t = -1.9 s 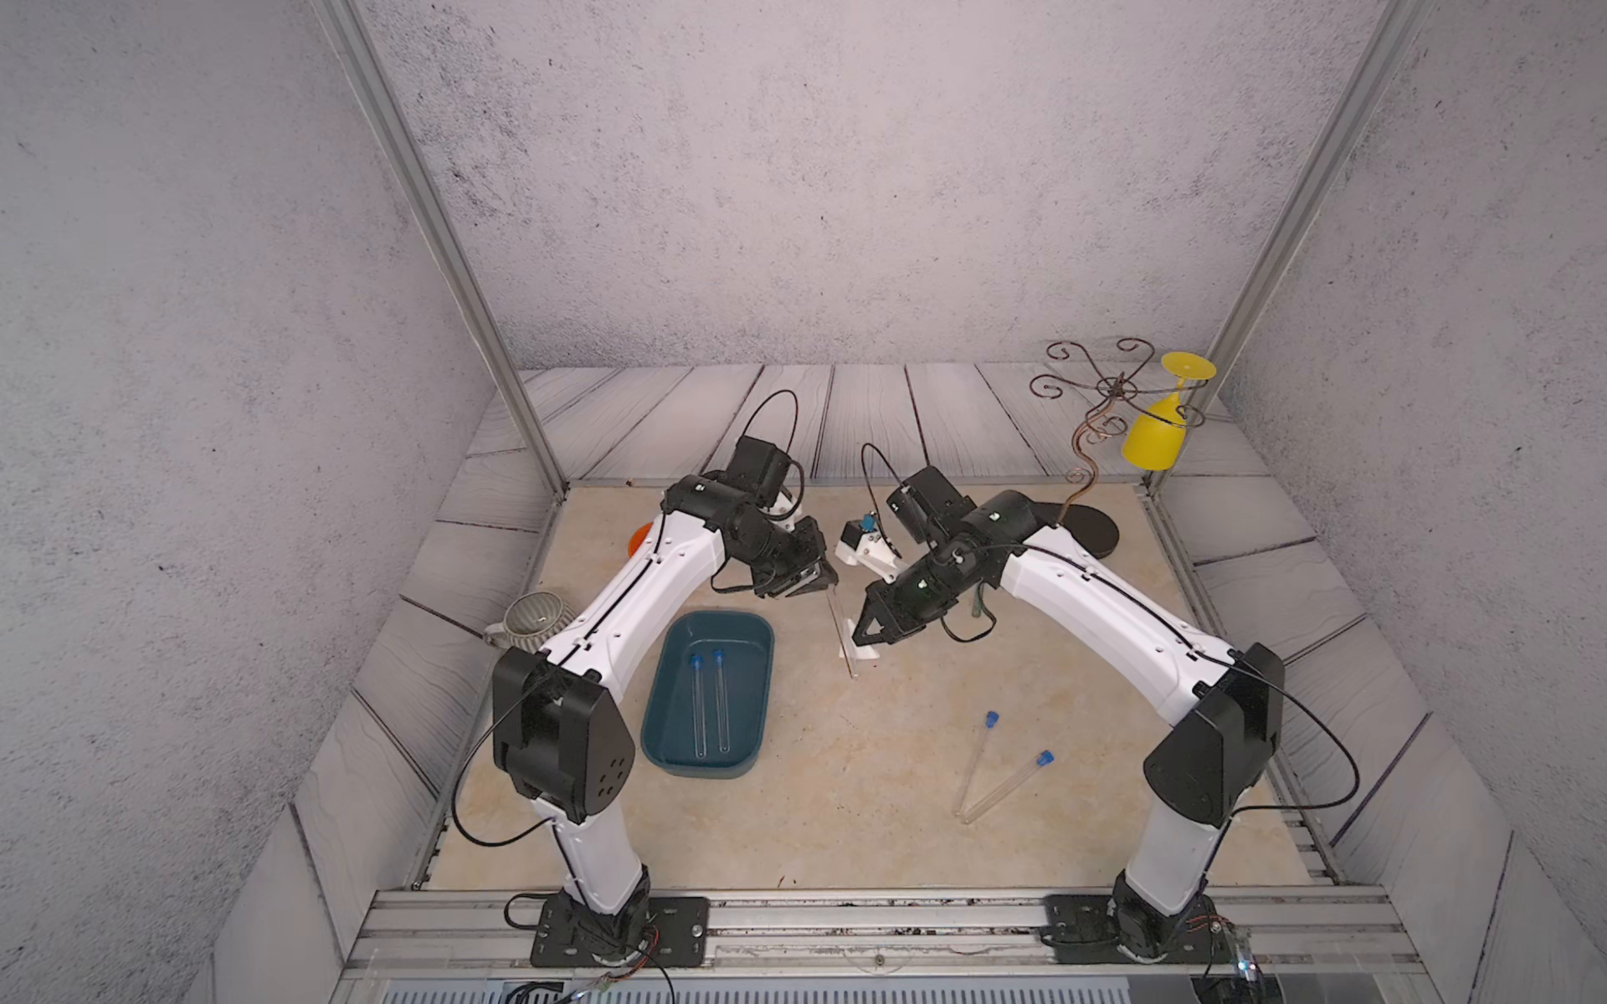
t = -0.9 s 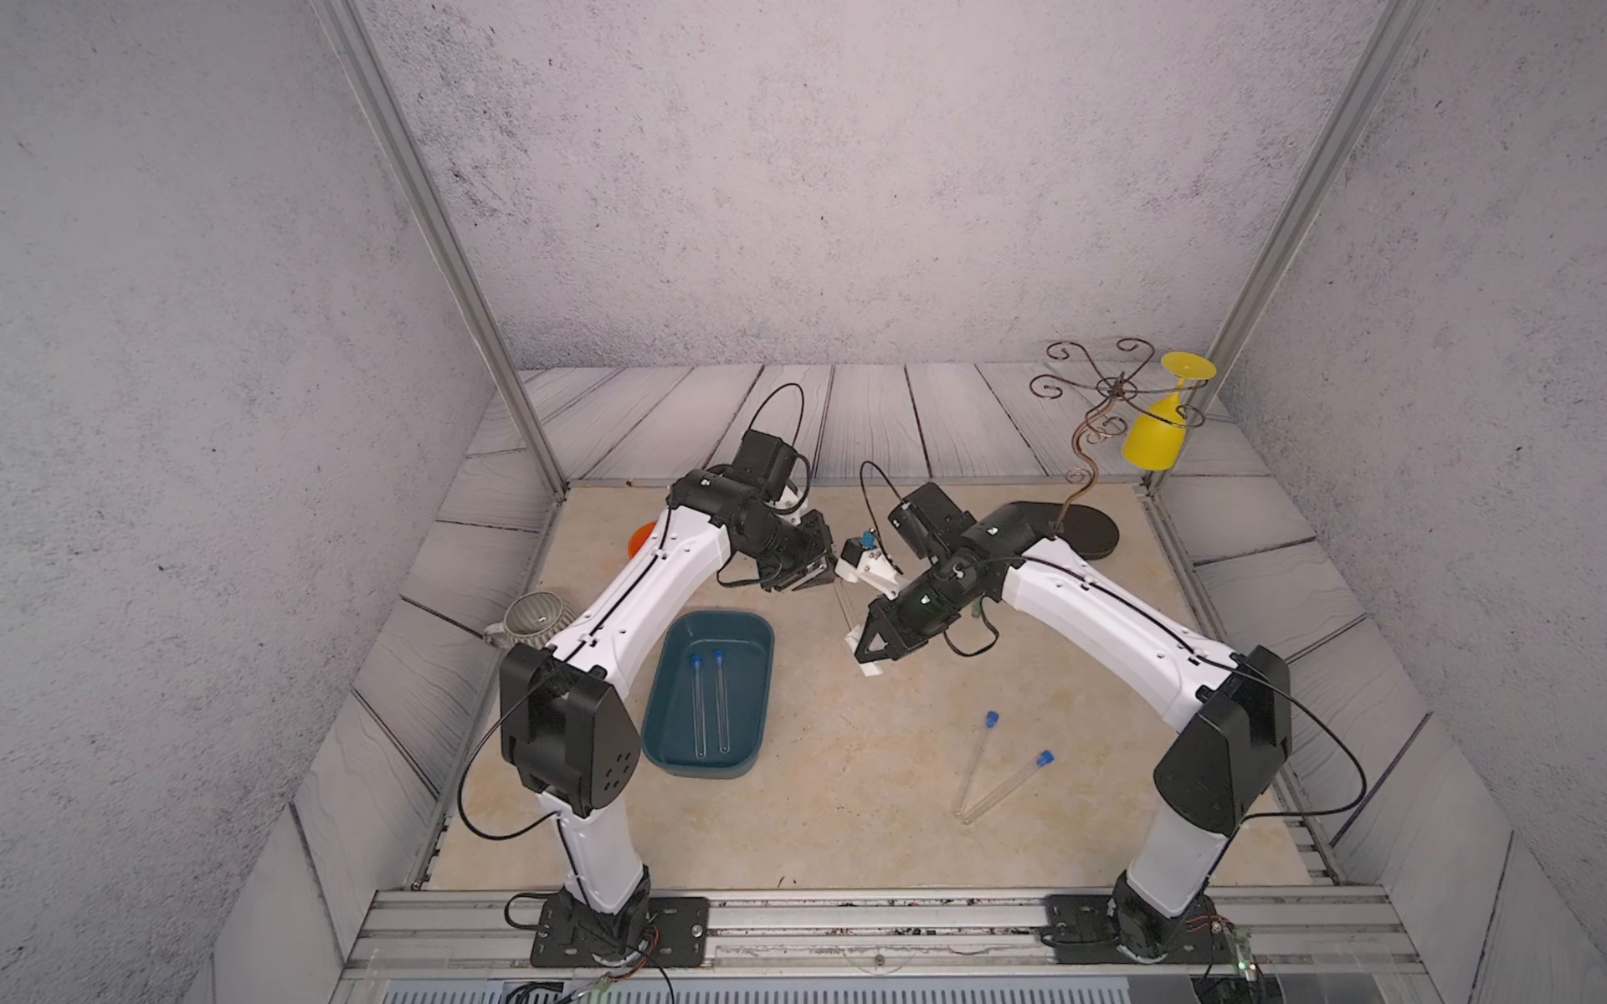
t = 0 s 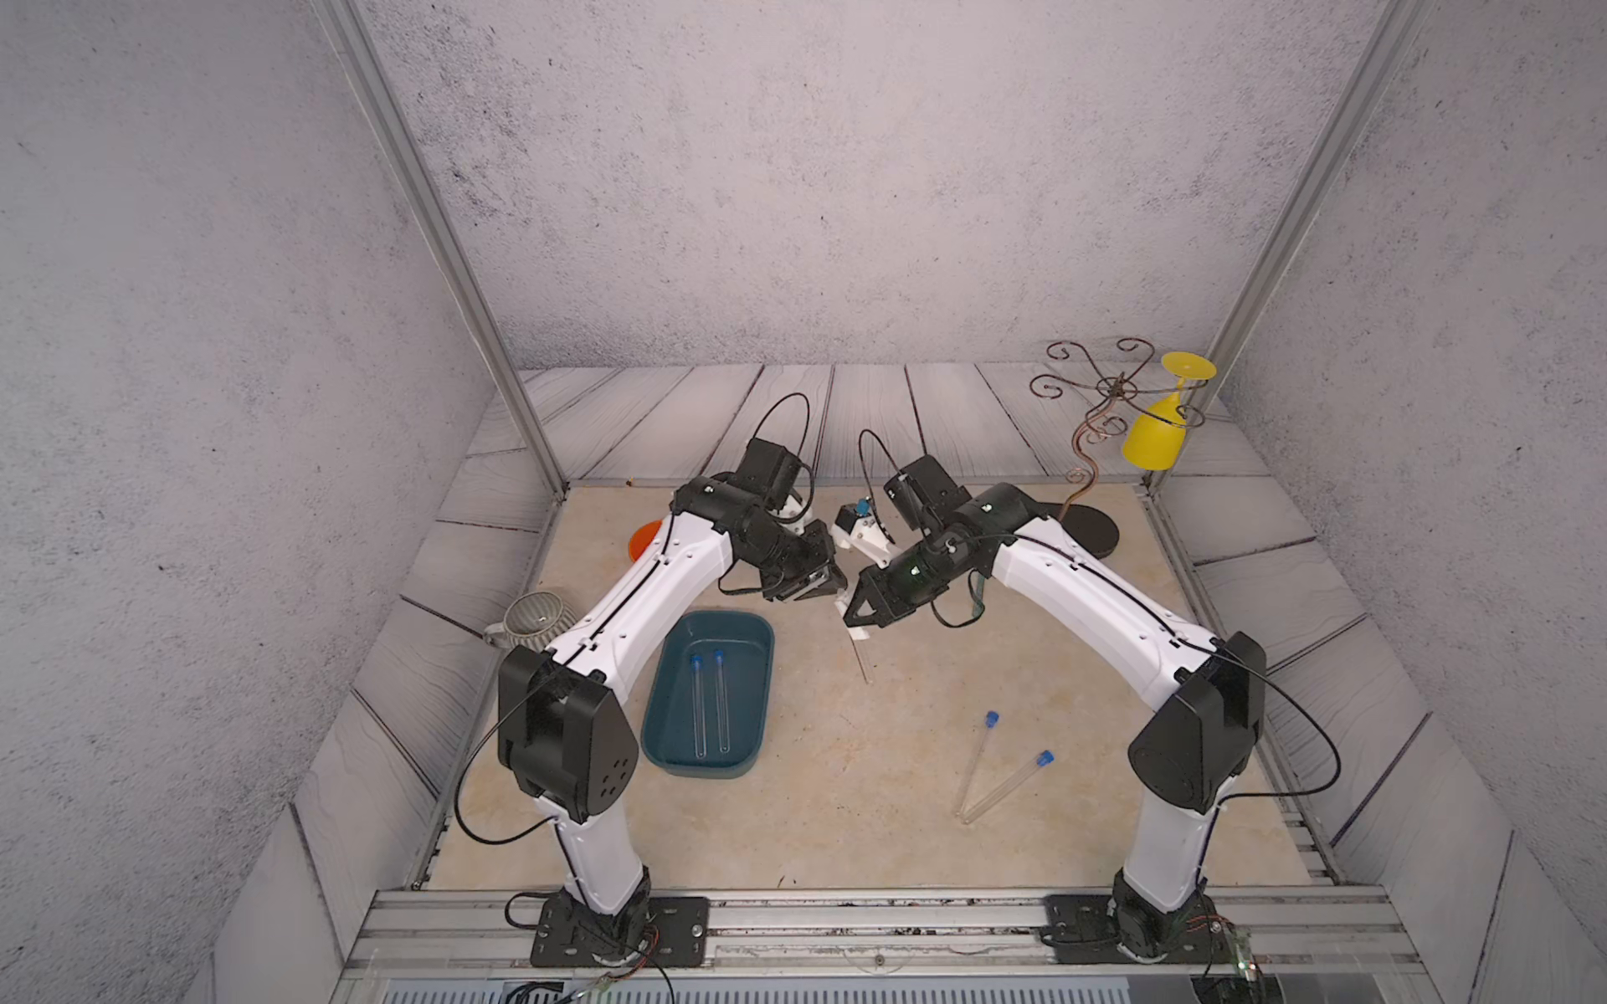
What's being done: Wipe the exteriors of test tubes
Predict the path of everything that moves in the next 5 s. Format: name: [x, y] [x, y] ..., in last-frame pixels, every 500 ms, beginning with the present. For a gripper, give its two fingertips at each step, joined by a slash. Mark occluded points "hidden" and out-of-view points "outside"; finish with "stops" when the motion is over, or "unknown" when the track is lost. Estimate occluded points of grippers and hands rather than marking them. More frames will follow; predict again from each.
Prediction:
blue-capped test tube: [849, 627] [854, 620] [861, 610] [869, 607] [869, 607] [869, 607] [869, 607] [879, 615] [879, 615] [880, 610] [883, 602]
white wipe: [854, 617] [874, 653] [886, 633] [879, 653] [894, 643] [871, 605] [879, 633] [894, 615] [890, 599] [890, 603] [884, 625]
robot's left gripper: [836, 589]/[845, 584] [839, 580]/[848, 575] [848, 571]/[856, 566] [857, 563]/[866, 558] [858, 564]/[866, 559] [861, 565]/[869, 560] [861, 565]/[869, 560] [871, 571]/[879, 566] [871, 573]/[879, 568] [873, 565]/[882, 560] [876, 552]/[885, 548]
robot's right gripper: [847, 622]/[847, 622] [870, 658]/[870, 658] [889, 635]/[889, 635] [882, 653]/[882, 653] [894, 643]/[894, 643] [880, 606]/[880, 606] [891, 630]/[891, 630] [893, 617]/[893, 617] [883, 588]/[883, 588] [886, 602]/[886, 602] [892, 632]/[892, 632]

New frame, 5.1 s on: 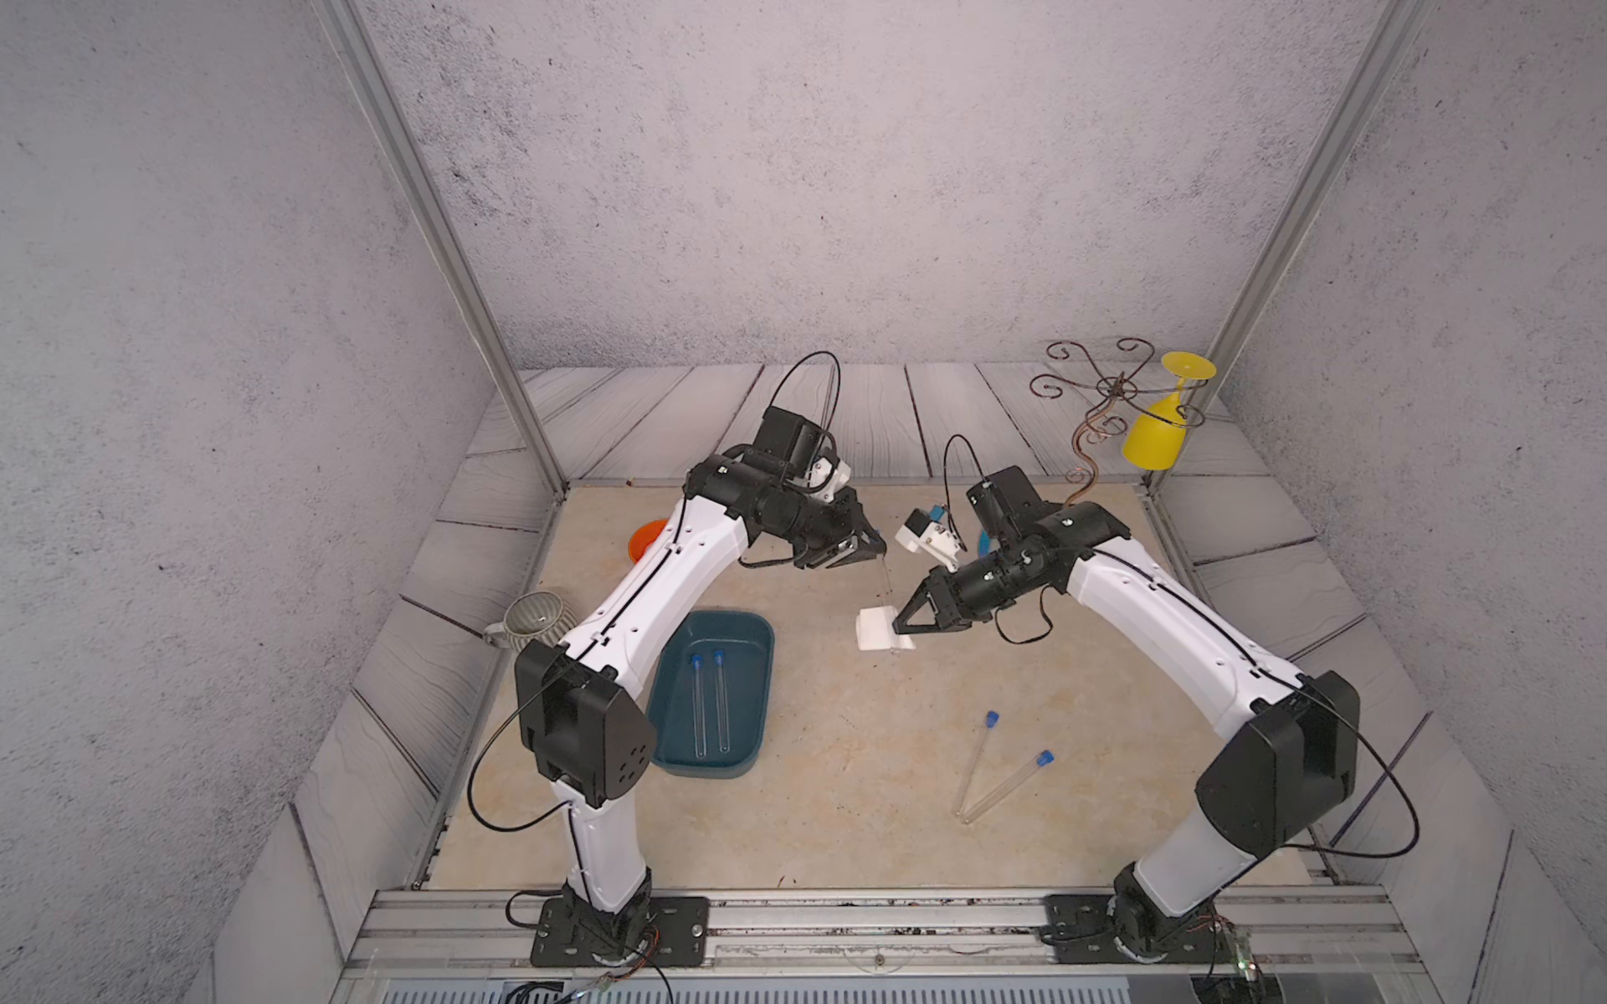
blue-capped test tube: [884, 600] [883, 600] [881, 600] [849, 616] [773, 656] [713, 690] [711, 701] stops
blue-capped test tube: [974, 763] [974, 763] [974, 763] [974, 763] [974, 763] [974, 763] [974, 763] [974, 763] [974, 763] [974, 763] [942, 752]
white wipe: [881, 630] [896, 614] [885, 590] [892, 600] [895, 620] [897, 636] [907, 636] [955, 626] [1069, 657] [1104, 669] [1101, 671]
robot's left gripper: [876, 553]/[885, 549] [875, 554]/[884, 549] [875, 555]/[883, 550] [862, 548]/[871, 543] [765, 586]/[774, 584] [722, 656]/[731, 656] [713, 659]/[739, 656] [761, 604]/[801, 606] [948, 692]/[978, 711] [970, 717]/[998, 738] [968, 723]/[982, 736]
robot's right gripper: [895, 629]/[895, 629] [894, 624]/[894, 624] [881, 591]/[881, 591] [892, 612]/[892, 612] [902, 632]/[902, 632] [905, 635]/[905, 635] [909, 639]/[909, 639] [961, 613]/[962, 613] [1082, 655]/[1082, 656] [1104, 669]/[1105, 670] [1103, 671]/[1104, 671]

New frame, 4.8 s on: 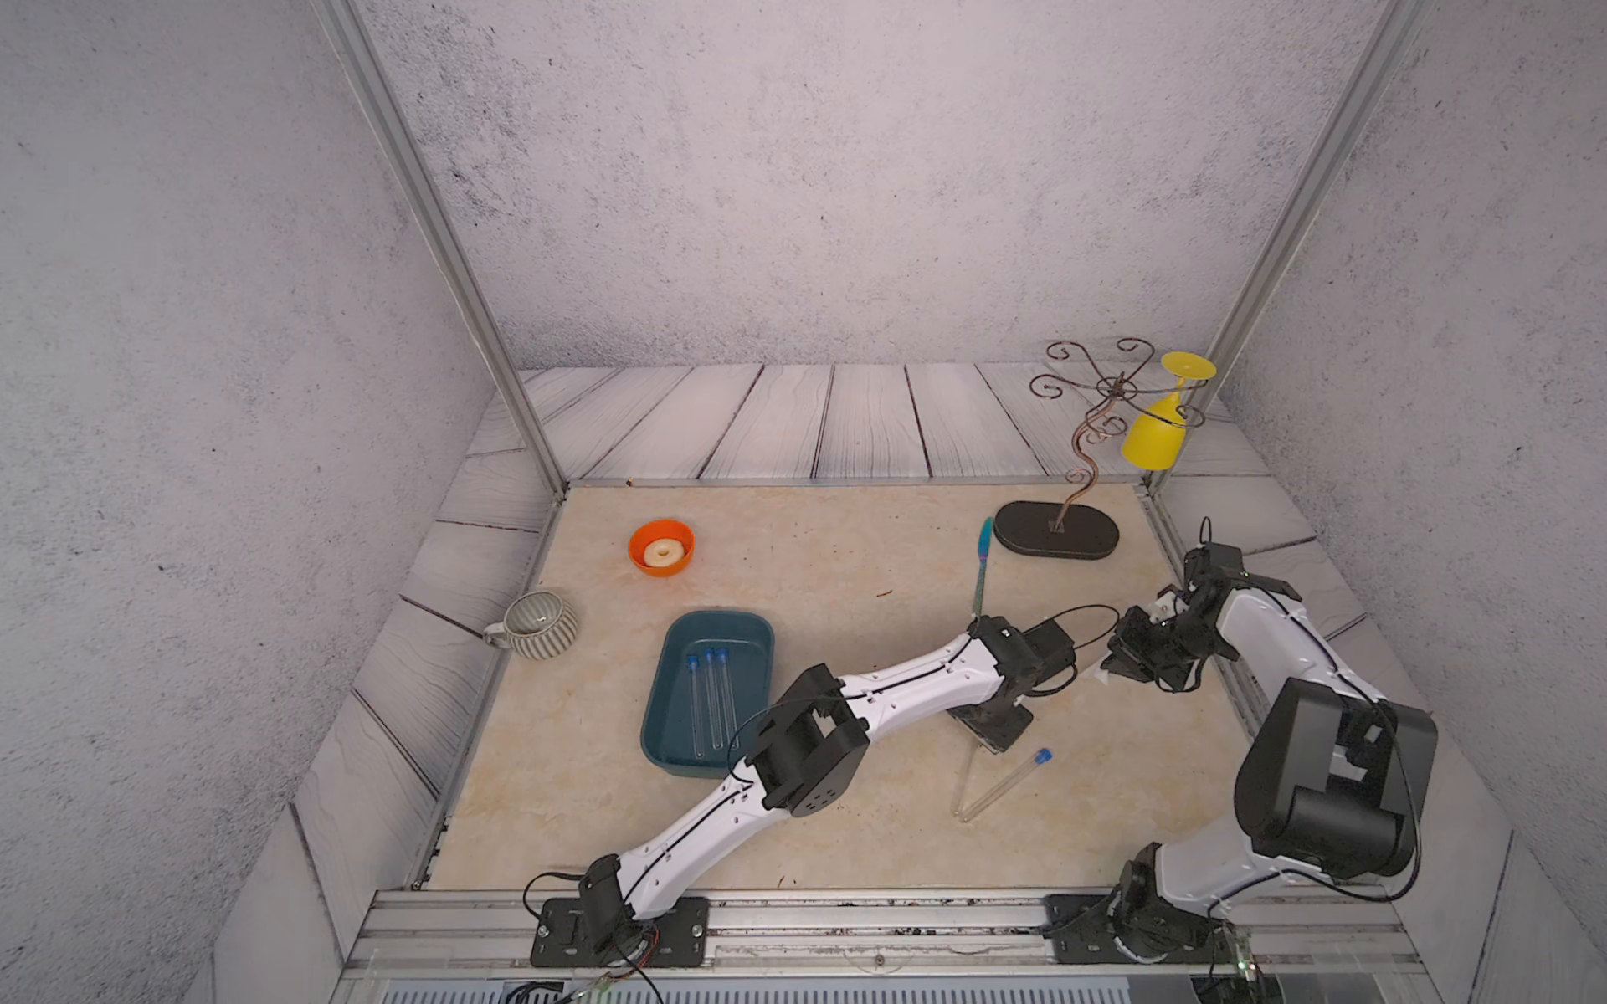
blue-capped test tube: [974, 763] [894, 735] [845, 731] [805, 729] [806, 730] [819, 719] [829, 682] [829, 666] [831, 657] stops
white wipe: [1107, 670] [1092, 673] [1050, 674] [1019, 678] [1019, 689] [977, 692] [888, 689] [849, 683] stops
robot's left gripper: [971, 723]/[993, 742] [910, 707]/[920, 715] [809, 695]/[823, 699] [805, 693]/[826, 697] [805, 703]/[820, 706] [824, 702]/[834, 704] [831, 649]/[840, 648] [828, 634]/[838, 631] [826, 630]/[836, 626] stops
robot's right gripper: [1105, 667]/[1106, 668] [1093, 672]/[1094, 673] [1023, 679]/[1023, 679] [1026, 679]/[1027, 680] [1029, 691]/[1030, 691] [989, 692]/[990, 693] [877, 684]/[878, 684] [837, 678]/[838, 678] stops

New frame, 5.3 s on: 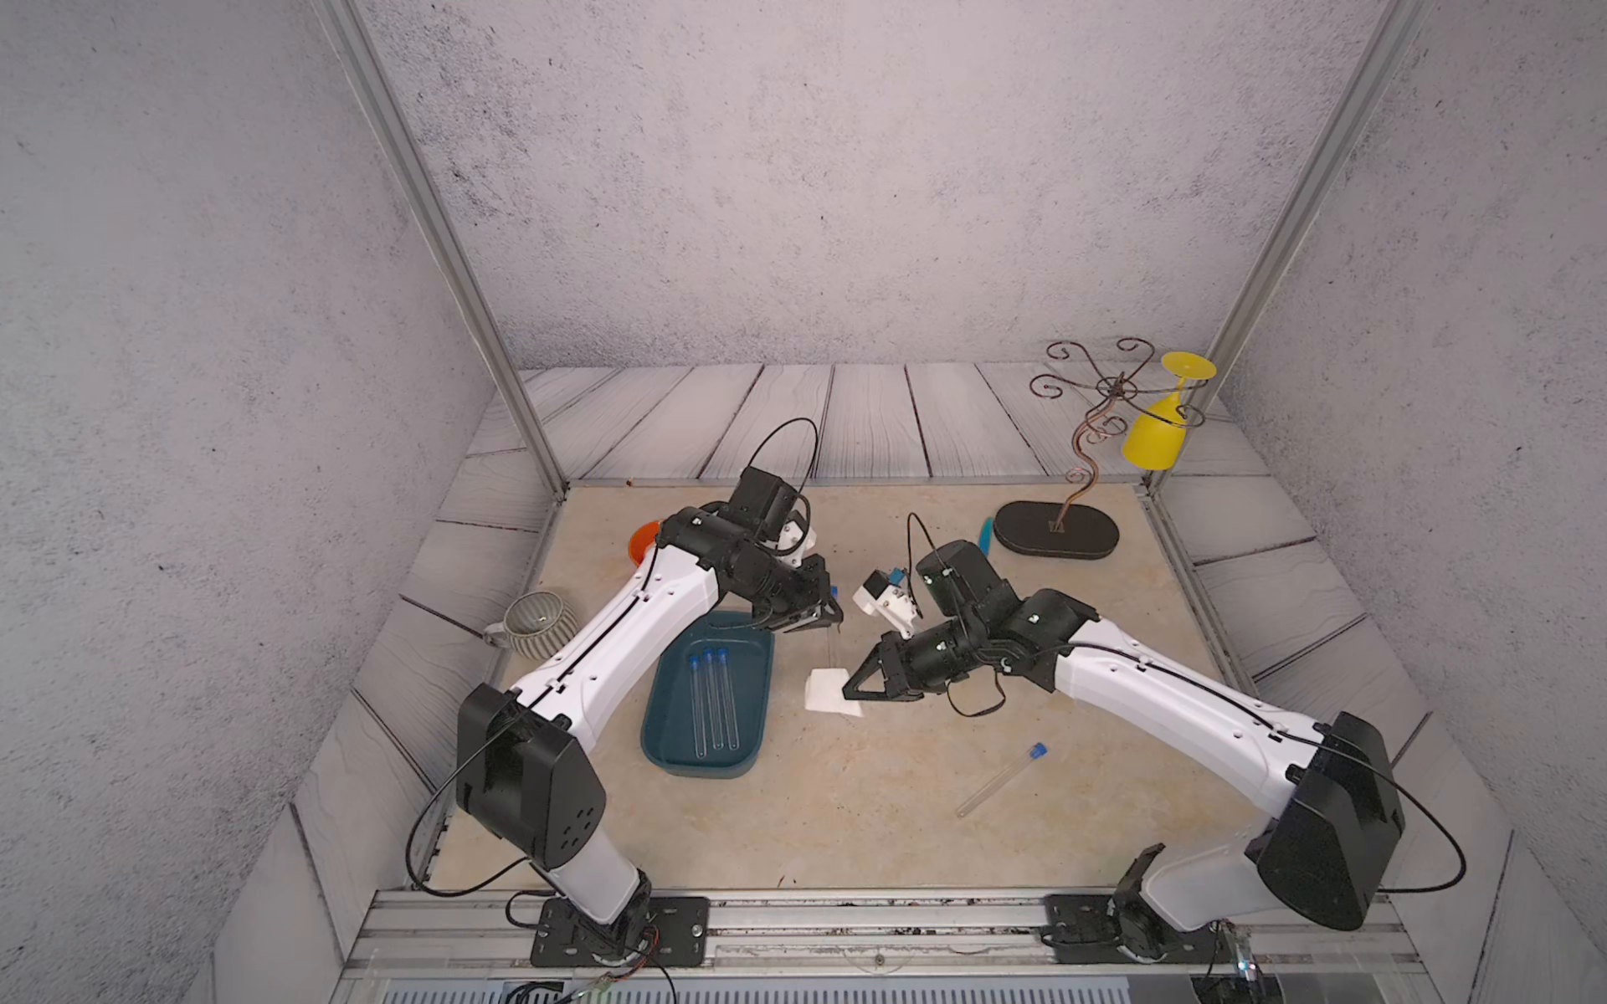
white wipe: [831, 693] [842, 679] [834, 674] [843, 668] [844, 661] [836, 650] [861, 650] [886, 650] [870, 665] stops
robot's right gripper: [846, 693]/[846, 693] [848, 677]/[848, 677] [841, 676]/[841, 676] [848, 670]/[848, 670] [835, 665]/[835, 665] [828, 649]/[828, 649] [831, 644]/[831, 644] [879, 670]/[879, 670] stops

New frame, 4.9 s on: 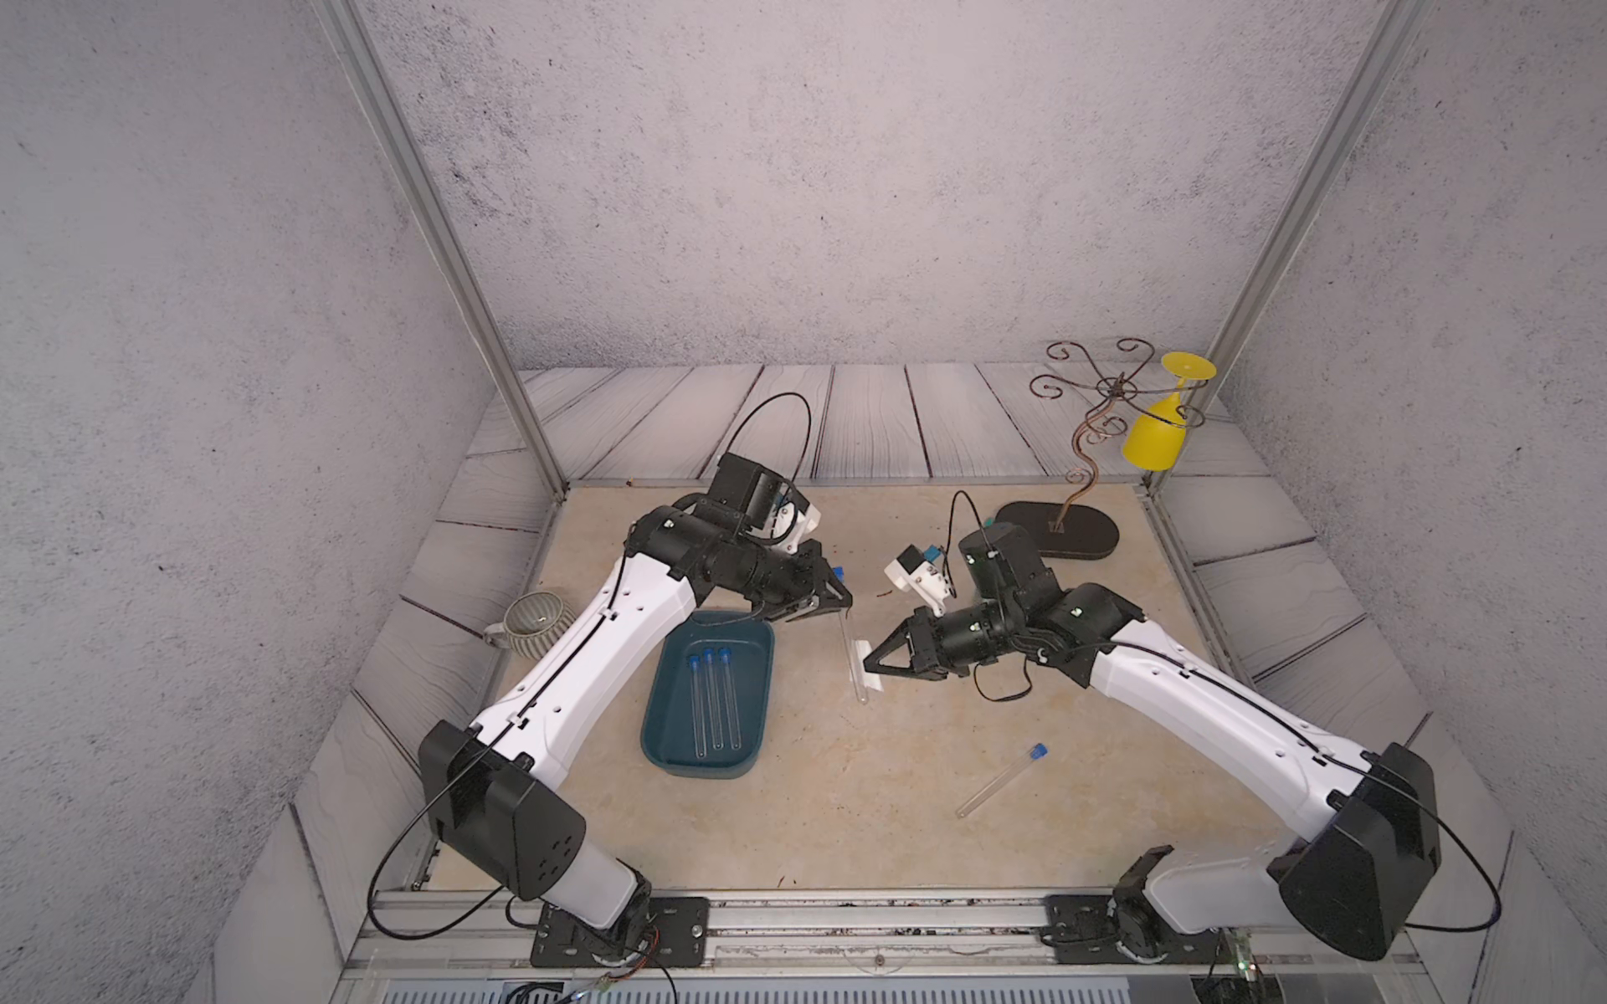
blue-capped test tube: [849, 635] [851, 635] [851, 633] [851, 632] [851, 630] [851, 633] [849, 627] [773, 640] [732, 690] [717, 708] [718, 705]
white wipe: [866, 665] [845, 636] [854, 632] [862, 641] [864, 655] [866, 680] [859, 648] [871, 648] [891, 674] [915, 673] [953, 661]
robot's left gripper: [841, 604]/[849, 601] [841, 604]/[850, 601] [840, 605]/[848, 601] [840, 602]/[848, 598] [840, 601]/[848, 598] [840, 602]/[848, 599] [838, 600]/[847, 597] [766, 611]/[776, 609] [733, 677]/[743, 676] [721, 682]/[749, 679] [764, 652]/[798, 660]
robot's right gripper: [866, 666]/[866, 666] [855, 637]/[855, 637] [859, 642]/[859, 642] [864, 631]/[864, 631] [860, 657]/[860, 657] [882, 680]/[882, 680] [861, 652]/[861, 652] [885, 647]/[885, 647] [909, 681]/[909, 681] [915, 689]/[915, 689] [973, 648]/[973, 648]

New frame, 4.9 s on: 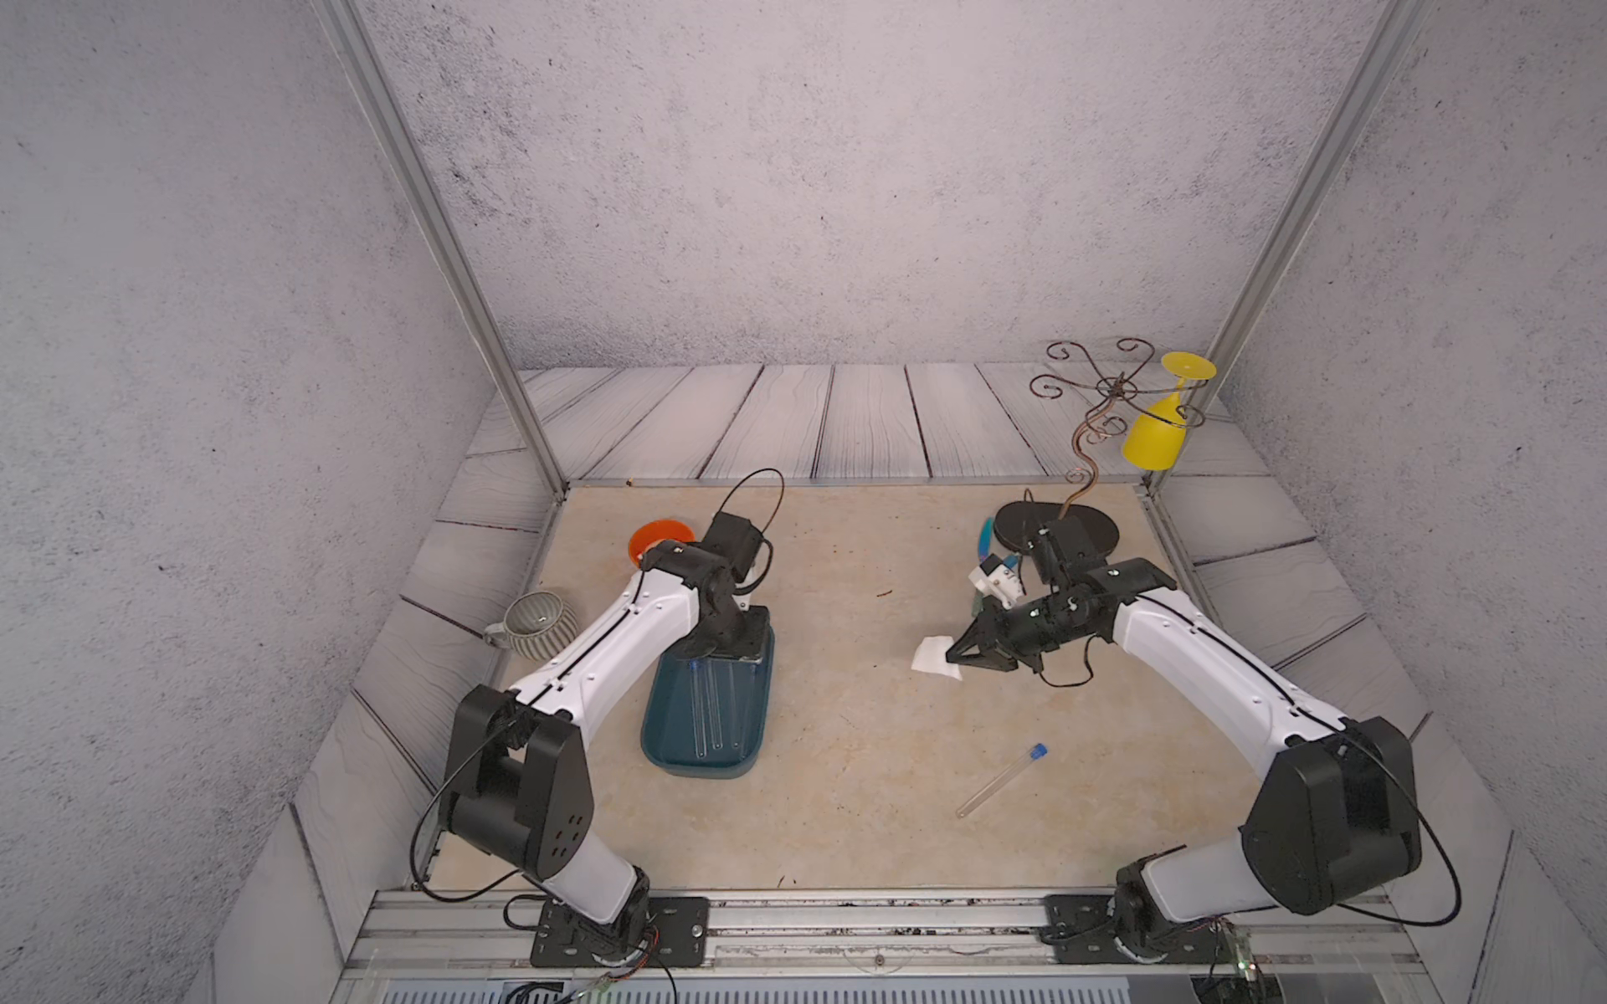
blue-capped test tube: [1002, 781] [1002, 781] [1002, 781] [957, 753] [859, 695] [855, 693] [851, 690] [843, 676] [854, 652] [858, 638] [863, 625]
white wipe: [937, 658] [1021, 673] [1105, 688] [1095, 700] [1065, 705] [1052, 716] [1032, 717] [965, 696] [881, 649] [870, 648] [857, 658]
robot's left gripper: [728, 654]/[760, 657] [939, 709]/[977, 746] [999, 765]/[1026, 801] [959, 728]/[972, 740] [854, 687]/[869, 693] [850, 677]/[870, 684] [858, 671]/[867, 674] [847, 650]/[856, 652] [854, 623]/[863, 621] [857, 613]/[866, 610] [862, 600]/[871, 596]
robot's right gripper: [949, 658]/[949, 658] [1080, 688]/[1080, 688] [1115, 690]/[1115, 690] [1106, 703]/[1106, 703] [1076, 708]/[1077, 709] [1062, 721]/[1062, 722] [1056, 725]/[1056, 725] [974, 696]/[975, 696] [887, 642]/[887, 642] [871, 655]/[871, 655] [865, 660]/[865, 660]

